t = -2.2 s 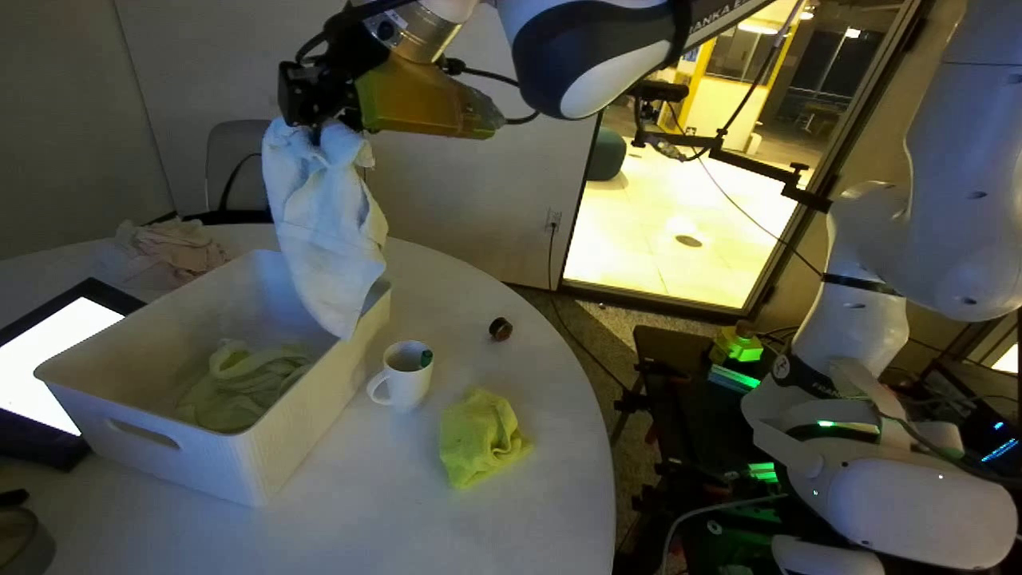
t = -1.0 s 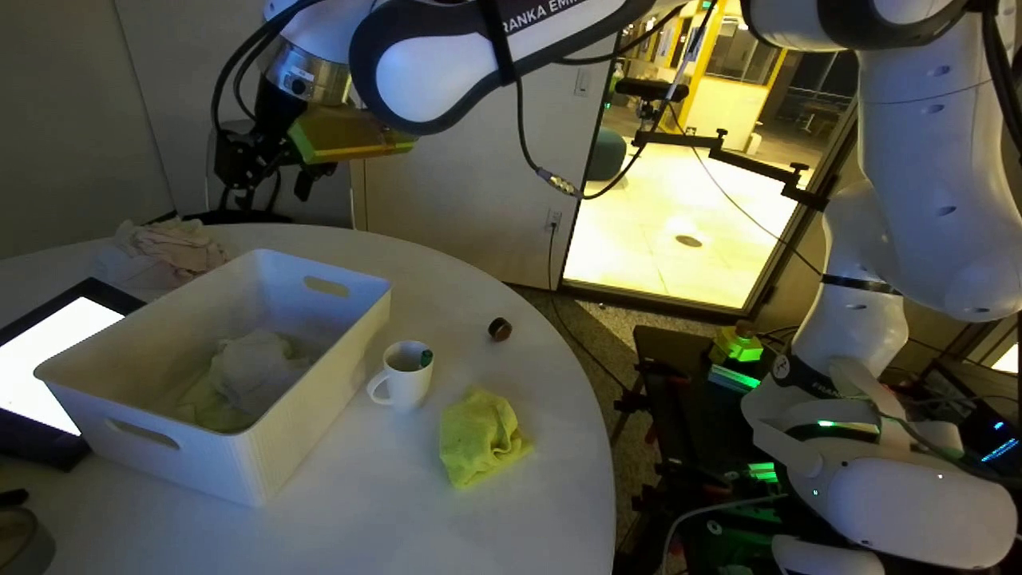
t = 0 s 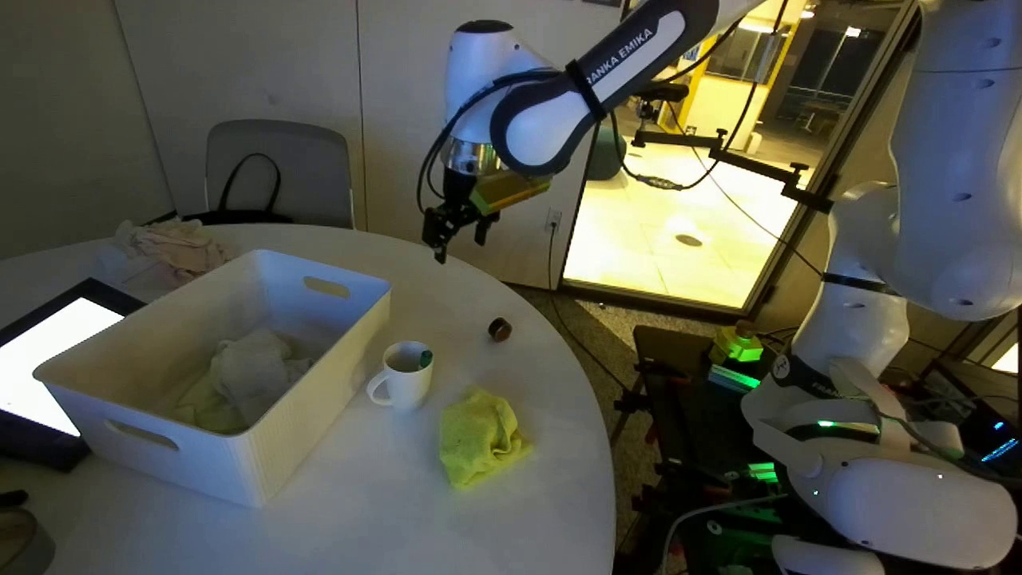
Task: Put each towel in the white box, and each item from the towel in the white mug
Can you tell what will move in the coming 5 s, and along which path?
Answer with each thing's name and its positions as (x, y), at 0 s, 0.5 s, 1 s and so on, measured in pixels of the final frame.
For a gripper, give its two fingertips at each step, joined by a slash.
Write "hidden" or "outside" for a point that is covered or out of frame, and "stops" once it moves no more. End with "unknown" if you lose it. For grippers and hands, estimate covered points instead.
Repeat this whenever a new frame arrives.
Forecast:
gripper: (478, 243)/(442, 260) (530, 277)/(503, 300) (558, 302)/(538, 331) (563, 312)/(548, 345) (550, 309)/(543, 345) (534, 313)/(533, 351) (521, 309)/(522, 348) (514, 309)/(516, 348) (505, 308)/(509, 346) (503, 301)/(505, 339) (499, 295)/(500, 332)

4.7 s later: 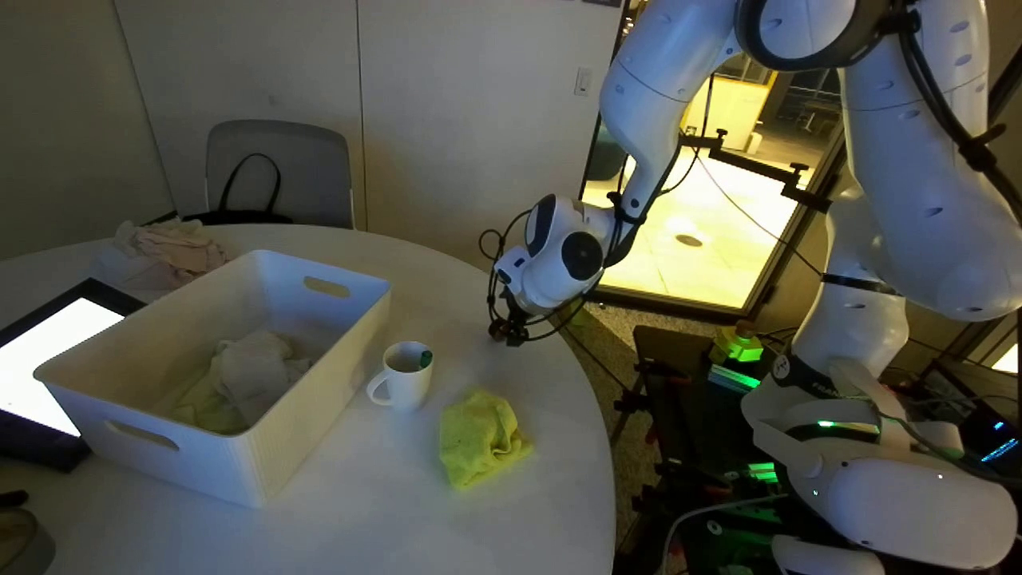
small dark jar: (500, 329) (499, 328) (496, 324) (493, 320) (489, 315) (485, 317) (479, 321) (473, 328) (463, 332) stops
gripper: (502, 300)/(504, 337) (497, 293)/(498, 330) (494, 290)/(493, 326) (491, 300)/(491, 322) (487, 307)/(487, 312) (485, 307)/(485, 311) (477, 313)/(477, 317) (473, 319)/(473, 323) (469, 325)/(469, 330) (454, 323)/(454, 329) (456, 313)/(455, 319)

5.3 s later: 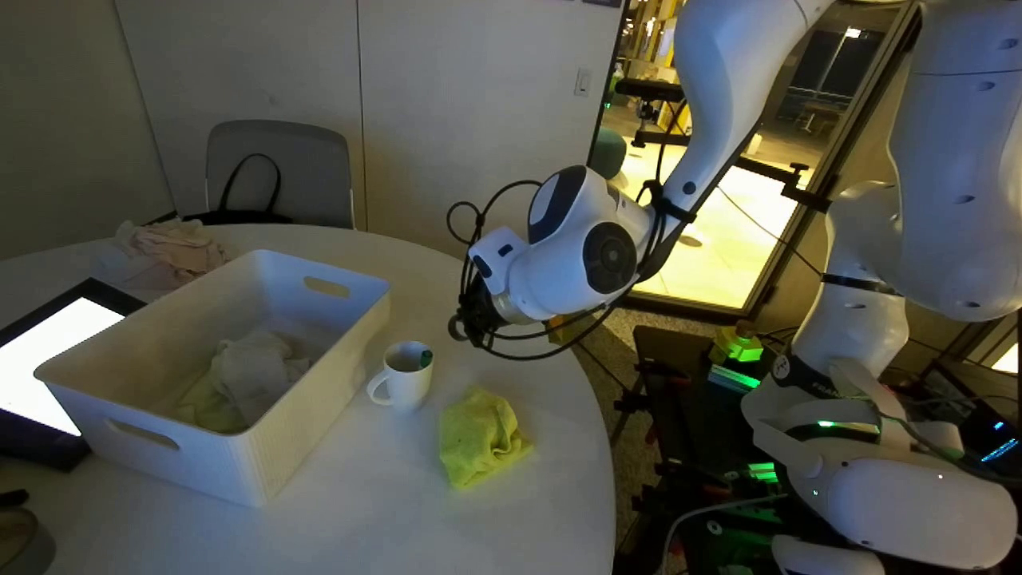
small dark jar: (460, 327) (463, 336) (463, 335) (466, 329) (470, 323) (480, 340) (459, 364) (412, 318) (386, 298) (387, 309) (401, 318)
gripper: (460, 314)/(459, 319) (462, 323)/(462, 329) (462, 324)/(462, 330) (465, 317)/(464, 323) (470, 311)/(469, 316) (485, 336)/(485, 341) (463, 356)/(463, 363) (408, 294)/(407, 301) (380, 271)/(379, 278) (391, 296)/(390, 302) (405, 301)/(404, 306)

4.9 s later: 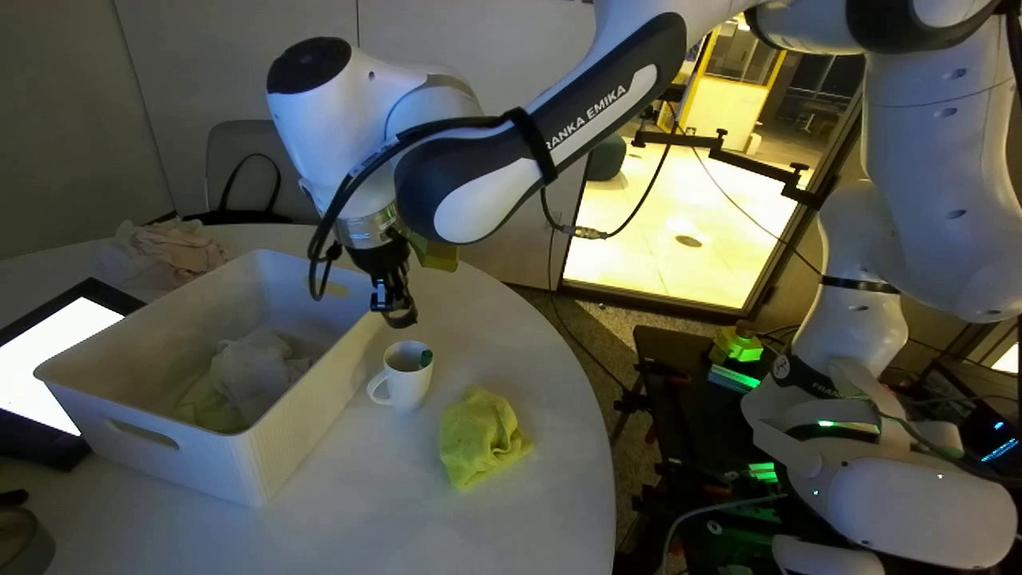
small dark jar: (399, 313) (407, 331) (408, 342) (408, 352) (408, 357) stops
gripper: (403, 298)/(402, 303) (408, 315)/(407, 321) (411, 328)/(410, 333) (411, 336)/(411, 341) (411, 335)/(412, 349) (406, 311)/(408, 350) (451, 286)/(455, 327) (515, 306)/(530, 341) (544, 332)/(576, 357) (542, 349)/(581, 372) (534, 390)/(580, 414)

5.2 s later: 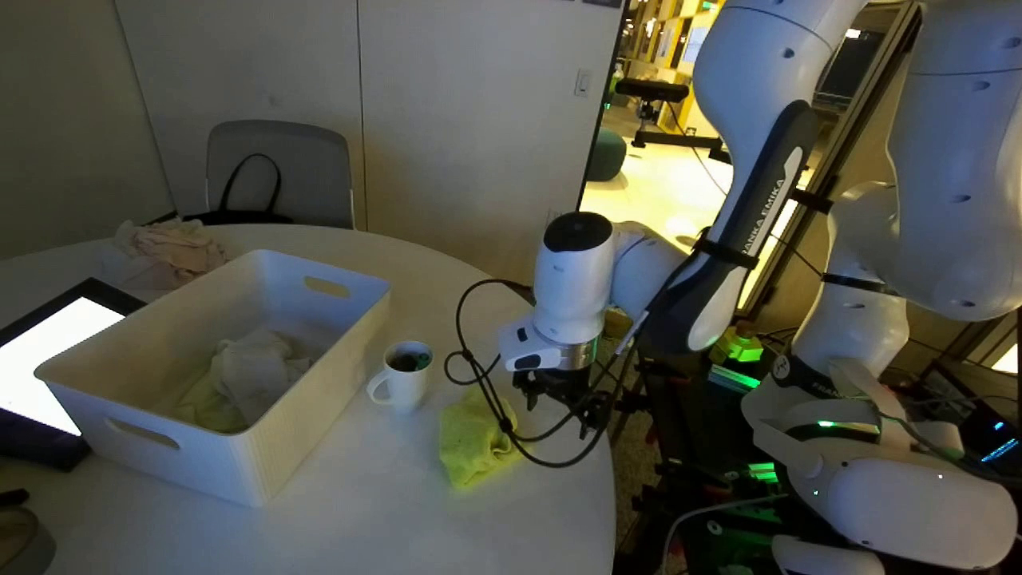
yellow towel: (481, 438) (481, 438) (481, 438) (481, 438) (481, 438) (481, 440) (477, 437) (471, 432) (447, 380) (438, 331) (457, 378)
gripper: (532, 408)/(581, 433) (514, 414)/(564, 442) (495, 407)/(543, 437) (482, 405)/(526, 435) (476, 407)/(516, 436) (479, 416)/(500, 432) (483, 419)/(488, 423) (480, 405)/(486, 410) (465, 348)/(469, 355) (466, 285)/(469, 292) (480, 283)/(487, 304)

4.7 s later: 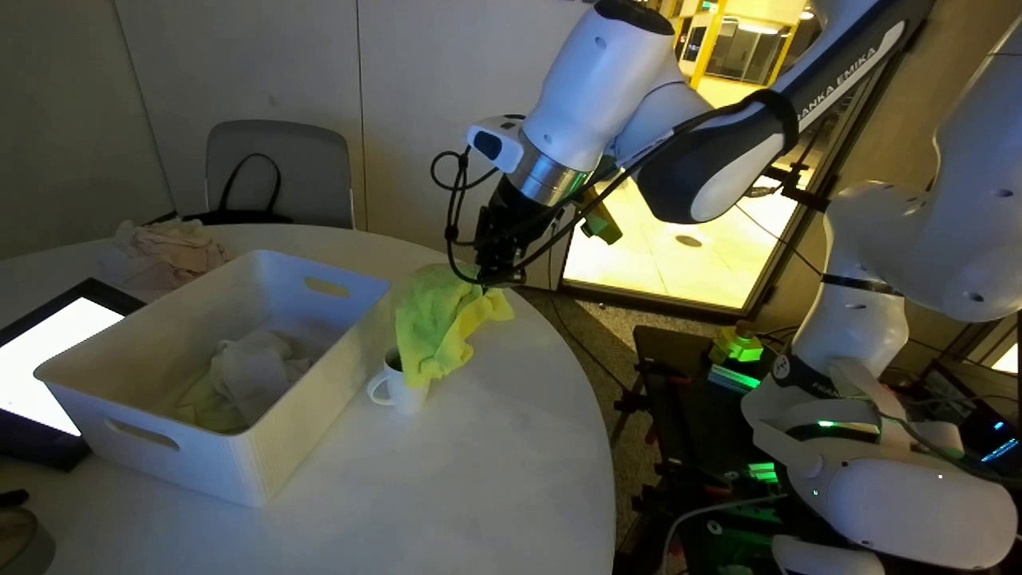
yellow towel: (444, 323) (463, 405) stops
gripper: (472, 284)/(474, 291) (482, 278)/(492, 309) (492, 273)/(506, 319) (501, 329)/(518, 372) (494, 351)/(510, 392) (489, 378)/(508, 419) (487, 397)/(505, 440) (471, 394)/(478, 440) (467, 390)/(470, 436) (466, 404)/(467, 425) (467, 411)/(468, 417)

